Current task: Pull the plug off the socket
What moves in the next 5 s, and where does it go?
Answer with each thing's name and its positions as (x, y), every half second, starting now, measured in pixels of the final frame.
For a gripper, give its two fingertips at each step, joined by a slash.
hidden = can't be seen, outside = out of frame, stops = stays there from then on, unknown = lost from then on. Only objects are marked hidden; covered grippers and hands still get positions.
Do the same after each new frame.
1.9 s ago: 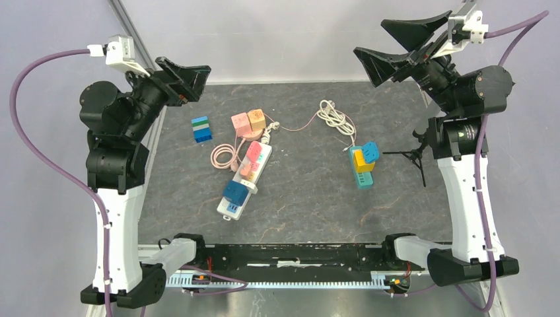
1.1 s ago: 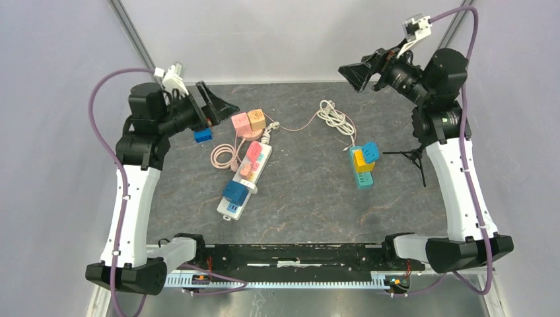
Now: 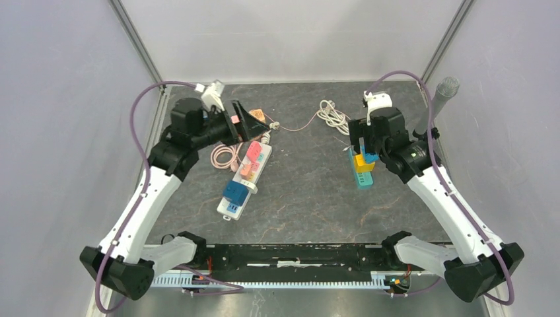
light blue plug adapter: (370, 152) hidden hidden hidden (365, 152) (366, 153) (366, 153) (366, 153) (368, 148) (374, 133) (364, 145)
robot's left gripper: (251, 131)/(268, 126) (280, 148)/(298, 144) (295, 157)/(312, 153) (320, 164)/(336, 159) (331, 164)/(346, 160) (340, 167)/(352, 164) (343, 163)/(355, 160) (345, 165)/(355, 163) (342, 167)/(355, 164) (340, 167)/(357, 164) (323, 160)/(344, 160)
robot's right gripper: (355, 141)/(384, 135) (356, 157)/(383, 158) (360, 150)/(380, 151) (364, 154)/(370, 154) (360, 156)/(364, 157) (361, 158)/(368, 159) (362, 158)/(366, 158) (360, 158)/(364, 159) (360, 158)/(364, 159) (370, 138)/(374, 138) (365, 145)/(369, 145)

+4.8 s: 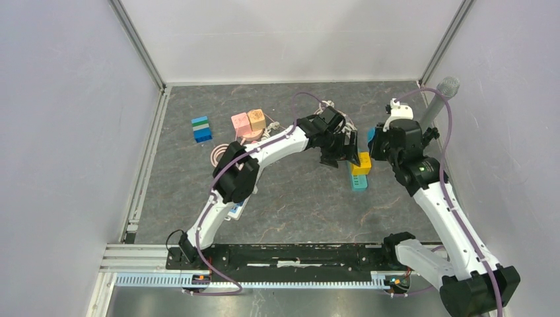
light blue plug adapter: (375, 137) (341, 161) (323, 204) (317, 222) stops
robot's left gripper: (339, 166)/(359, 164) (280, 143)/(305, 142) (264, 149)/(289, 149) (268, 149)/(293, 150) (266, 147)/(291, 147) (261, 144)/(286, 143) (263, 146)/(287, 145) (262, 147)/(287, 145) (284, 158)/(306, 156) (320, 162)/(338, 160) (328, 162)/(341, 159)
robot's right gripper: (370, 143)/(374, 144) (338, 167)/(341, 166) (318, 221)/(320, 219) (319, 230)/(328, 220) (313, 201)/(329, 186) (341, 161)/(368, 154) (349, 164)/(374, 160) (351, 166)/(367, 163) (345, 169)/(361, 166) (342, 175)/(363, 170) (342, 170)/(360, 166)

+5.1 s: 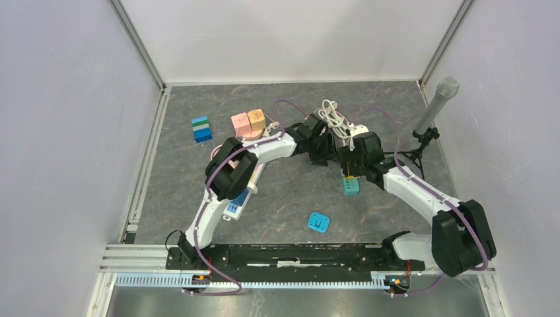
yellow cube adapter: (352, 166) (352, 166) (352, 166) (353, 168) (352, 167) (352, 168) (352, 157) (352, 160) (338, 176) (334, 200) (341, 198)
robot's left gripper: (328, 164)/(340, 161) (334, 162)/(342, 159) (338, 161)/(342, 159) (338, 163)/(341, 162) (338, 164)/(341, 162) (338, 164)/(341, 163) (339, 167)/(342, 165) (332, 168)/(343, 165) (301, 168)/(320, 166) (285, 149)/(307, 145) (282, 148)/(304, 145)
robot's right gripper: (342, 169)/(360, 165) (342, 167)/(358, 164) (341, 167)/(357, 164) (342, 169)/(358, 166) (342, 169)/(362, 166) (344, 170)/(359, 167) (345, 158)/(361, 155) (347, 162)/(363, 159) (334, 176)/(347, 170) (329, 204)/(340, 198) (333, 204)/(352, 198)

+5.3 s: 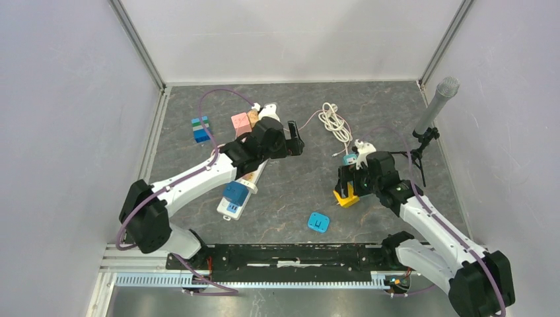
white power strip: (244, 180) (244, 180) (244, 180) (244, 180) (244, 180) (245, 180) (253, 181) (260, 182) (261, 182) (268, 182) (270, 182)
pink plug adapter: hidden (254, 151) (254, 151) (254, 151) (254, 151) (254, 152) hidden (268, 152) stops
small salmon charger plug: hidden (246, 169) (246, 169) (246, 169) (246, 169) (247, 169) (256, 171) (263, 172) (263, 172) (268, 172) (270, 173)
dark blue cube adapter: (235, 193) (235, 193) (235, 193) (235, 193) (235, 193) (236, 193) (248, 194) (256, 194) (259, 195) (269, 195) (272, 194)
small white adapter: (249, 186) (249, 186) (249, 186) (249, 186) (249, 186) (250, 186) (261, 186) (270, 186) (271, 185) (278, 183) (281, 183)
robot's left gripper: (280, 146)/(303, 143) (244, 139)/(269, 133) (218, 151)/(239, 139) (214, 156)/(227, 143) (219, 171)/(231, 158) (229, 185)/(239, 174) (243, 189)/(252, 179) (243, 175)/(255, 162) (248, 167)/(258, 156) (256, 168)/(264, 161) (256, 167)/(263, 161)
robot's right gripper: (335, 189)/(357, 183) (321, 164)/(341, 157) (287, 157)/(303, 154) (255, 146)/(270, 145) (243, 147)/(260, 145) (249, 150)/(262, 149) (262, 154)/(273, 153) (263, 152)/(277, 150) (267, 154)/(275, 153) stops

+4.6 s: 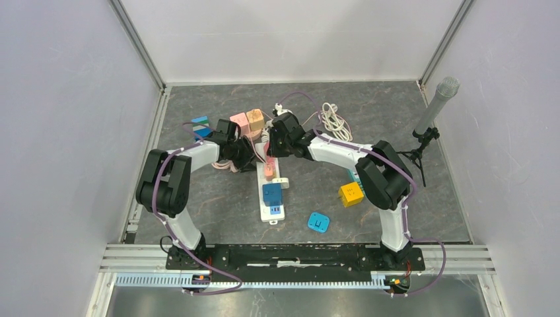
pink plug adapter: (270, 151) (270, 151) (273, 138) (291, 135) (305, 152) (307, 159) (309, 164) stops
robot's left gripper: (256, 168)/(264, 161) (256, 167)/(263, 161) (256, 167)/(263, 162) (252, 169)/(264, 160) (240, 166)/(258, 155) (232, 174)/(251, 163) (228, 174)/(248, 163) (228, 160)/(247, 152) (240, 162)/(259, 156) (242, 179)/(254, 173) (247, 189)/(257, 182)
robot's right gripper: (269, 153)/(272, 153) (270, 152)/(273, 152) (270, 145)/(273, 145) (289, 136)/(293, 136) (306, 154)/(309, 154) (306, 162)/(309, 161) (310, 161)/(323, 159) (311, 158)/(326, 156) (291, 178)/(302, 166) (274, 163)/(286, 153) (264, 176)/(279, 166)

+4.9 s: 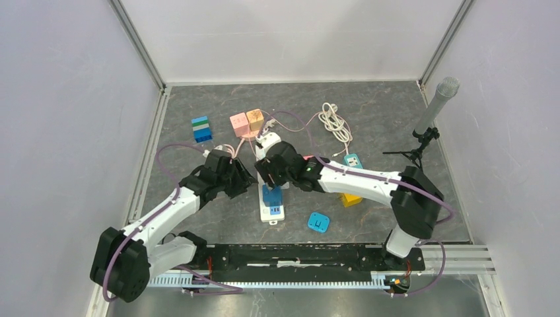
robot's left gripper: (246, 188)/(257, 181) (250, 192)/(258, 185) (253, 195)/(261, 188) (253, 194)/(261, 188) (254, 192)/(261, 188) (254, 191)/(260, 187) (253, 191)/(259, 187) (254, 190)/(260, 187) (255, 189)/(260, 186) (256, 189)/(261, 186) (252, 176)/(265, 168)
robot's right gripper: (265, 178)/(281, 167) (260, 173)/(271, 165) (263, 173)/(274, 167) (265, 172)/(272, 168) (265, 172)/(272, 168) (265, 171)/(271, 167) (264, 168)/(272, 164) (264, 169)/(272, 165) (263, 166)/(270, 163) (262, 160)/(268, 157) (287, 126)/(294, 125)

